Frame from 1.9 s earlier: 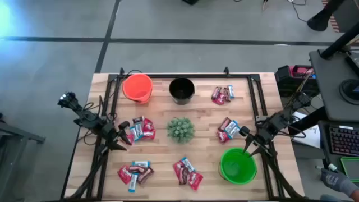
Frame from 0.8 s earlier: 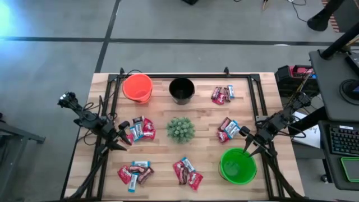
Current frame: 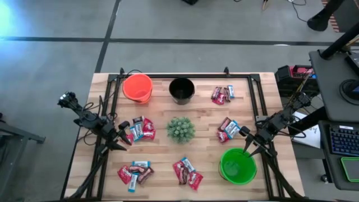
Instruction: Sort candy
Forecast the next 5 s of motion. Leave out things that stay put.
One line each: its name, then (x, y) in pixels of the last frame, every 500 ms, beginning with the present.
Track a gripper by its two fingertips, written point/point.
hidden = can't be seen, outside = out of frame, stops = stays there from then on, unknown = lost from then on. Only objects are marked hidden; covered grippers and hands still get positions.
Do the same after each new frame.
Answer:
robot's left gripper: (130, 146)/(127, 150) (131, 146)/(127, 150) (131, 146)/(127, 150) (131, 145)/(127, 149) (133, 141)/(130, 145) (133, 141)/(130, 145) (133, 140)/(130, 145) (133, 140)/(130, 145) (136, 136)/(133, 141) (136, 134)/(134, 138) (138, 131)/(136, 136)

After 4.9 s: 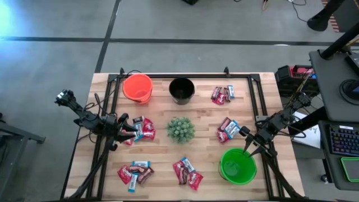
robot's left gripper: (138, 131)/(136, 136) (137, 128)/(136, 132) (136, 124)/(135, 127) (134, 122)/(133, 125) (133, 118)/(132, 120) (133, 116)/(132, 118) stops
robot's right gripper: (246, 159)/(242, 155) (246, 159)/(242, 155) (246, 159)/(242, 155) (246, 159)/(242, 155) (235, 146)/(233, 142) (235, 145)/(233, 140) (231, 125)/(230, 122) (231, 125)/(230, 121) (231, 125)/(230, 121) (231, 124)/(231, 120) (234, 115)/(234, 111)

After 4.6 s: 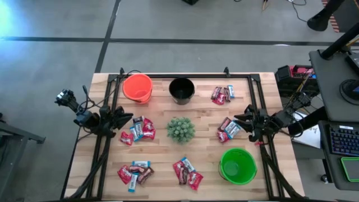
robot's left gripper: (133, 115)/(132, 117) (132, 112)/(131, 115) (125, 101)/(124, 106) (126, 97)/(127, 102) (120, 94)/(122, 99) (118, 94)/(119, 98) stops
robot's right gripper: (232, 122)/(232, 119) (235, 114)/(235, 110) (242, 105)/(242, 100) (240, 98)/(243, 92) (243, 87)/(249, 84) (237, 83)/(244, 78) (229, 81)/(238, 73) (206, 95)/(212, 87) (189, 121)/(193, 114) (189, 142)/(192, 135) (188, 152)/(193, 146)

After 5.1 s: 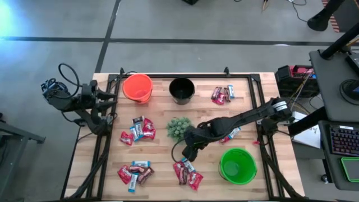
blue and white candy bar: (188, 165) (188, 165) (188, 165) (188, 165) (188, 165) (188, 165) (188, 165) (188, 165) (189, 165) (190, 164) (195, 159)
robot's left gripper: (118, 98)/(119, 103) (119, 102)/(119, 108) (115, 102)/(115, 108) stops
robot's right gripper: (187, 153)/(192, 147) (188, 158)/(194, 154) (186, 164)/(192, 160) (185, 166)/(192, 162) (185, 164)/(191, 161) (184, 164)/(190, 161) (184, 164)/(190, 161) (184, 164)/(189, 161) (187, 163)/(187, 163) (188, 162)/(188, 162) (192, 153)/(192, 153)

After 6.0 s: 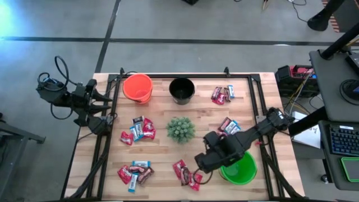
robot's left gripper: (114, 102)/(112, 108) (114, 102)/(112, 108) (113, 102)/(112, 107) (113, 102)/(112, 108) (113, 102)/(112, 109) (116, 95)/(116, 102) (121, 98)/(123, 104) (124, 102)/(128, 107) (130, 112)/(136, 115) (129, 113)/(136, 114) (138, 107)/(144, 108)
robot's right gripper: (213, 155)/(213, 155) (229, 165)/(229, 165) (238, 164)/(238, 164) (237, 164)/(239, 163) (235, 164)/(241, 163) (220, 145)/(227, 144) (217, 123)/(223, 120) (219, 107)/(226, 104) (224, 96)/(230, 92) stops

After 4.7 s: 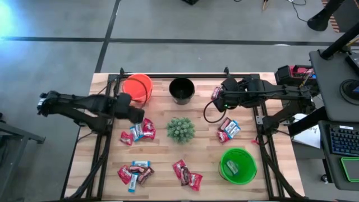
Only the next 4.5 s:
robot's left gripper: (132, 109)/(139, 111) (139, 109)/(146, 111) (144, 116)/(150, 118) (144, 120)/(149, 123) (143, 122)/(149, 125) (144, 125)/(150, 126) (145, 125)/(151, 127) (145, 125)/(150, 126) (147, 125)/(147, 125) (151, 123)/(151, 123)

